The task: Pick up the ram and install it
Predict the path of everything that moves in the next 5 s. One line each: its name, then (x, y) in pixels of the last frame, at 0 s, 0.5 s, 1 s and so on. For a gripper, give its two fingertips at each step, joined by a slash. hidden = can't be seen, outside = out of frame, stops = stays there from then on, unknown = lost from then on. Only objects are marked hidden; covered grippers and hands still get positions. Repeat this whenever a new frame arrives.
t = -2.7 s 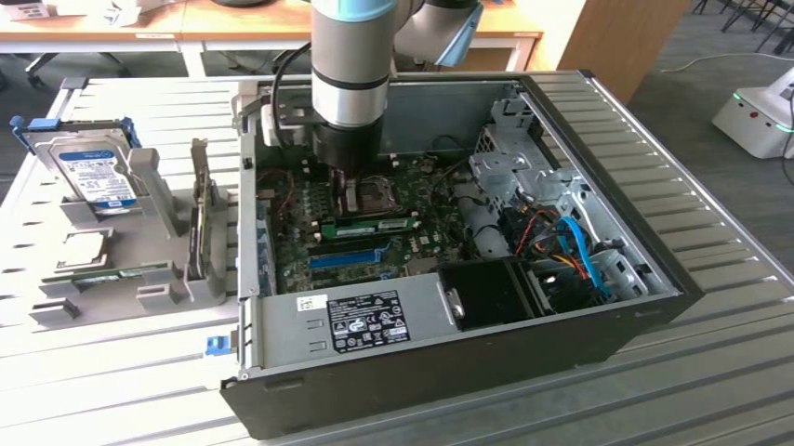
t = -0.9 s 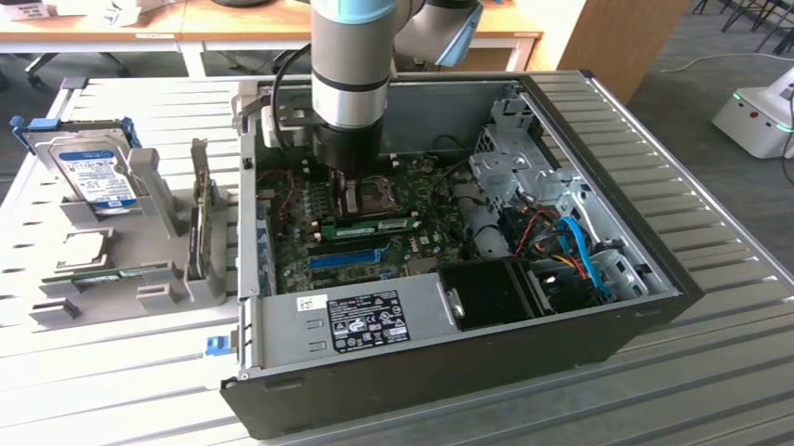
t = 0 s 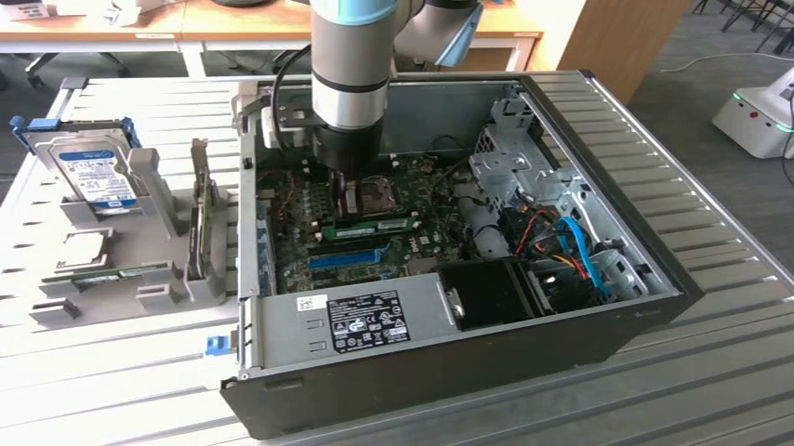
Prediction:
black robot gripper: (340, 227)/(340, 222) (340, 227)/(340, 222) (340, 226)/(340, 221) (340, 225)/(340, 220) (340, 223)/(340, 218) (340, 221)/(340, 216) (340, 219)/(340, 214) (340, 213)/(340, 208) (339, 207)/(339, 202) (338, 203)/(338, 198) (337, 199)/(337, 194)

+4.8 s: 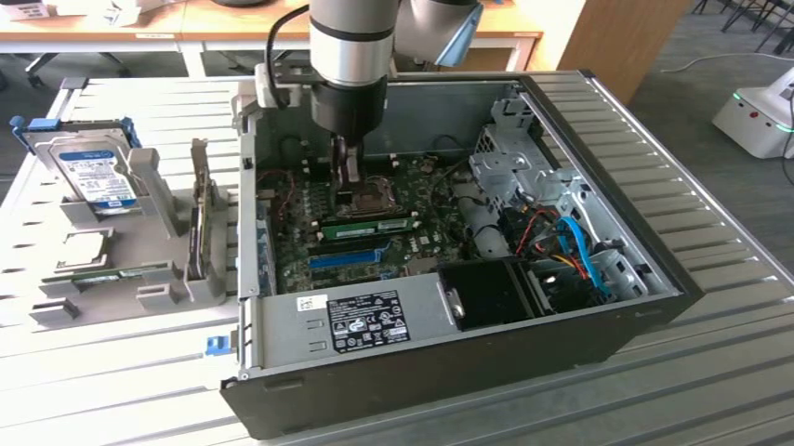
black robot gripper: (337, 201)/(337, 196) (337, 197)/(337, 192) (337, 193)/(337, 188) (336, 190)/(336, 185) (336, 180)/(336, 175) (336, 175)/(336, 170) (336, 175)/(336, 170) (340, 175)/(340, 170) (346, 174)/(346, 169) (352, 174)/(352, 169) (359, 174)/(359, 169)

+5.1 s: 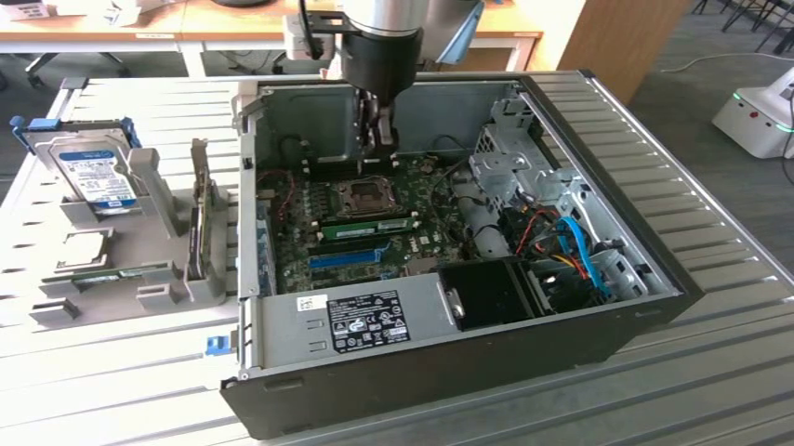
black robot gripper: (360, 173)/(360, 168) (366, 173)/(366, 168) (372, 172)/(372, 167) (373, 172)/(373, 167) stops

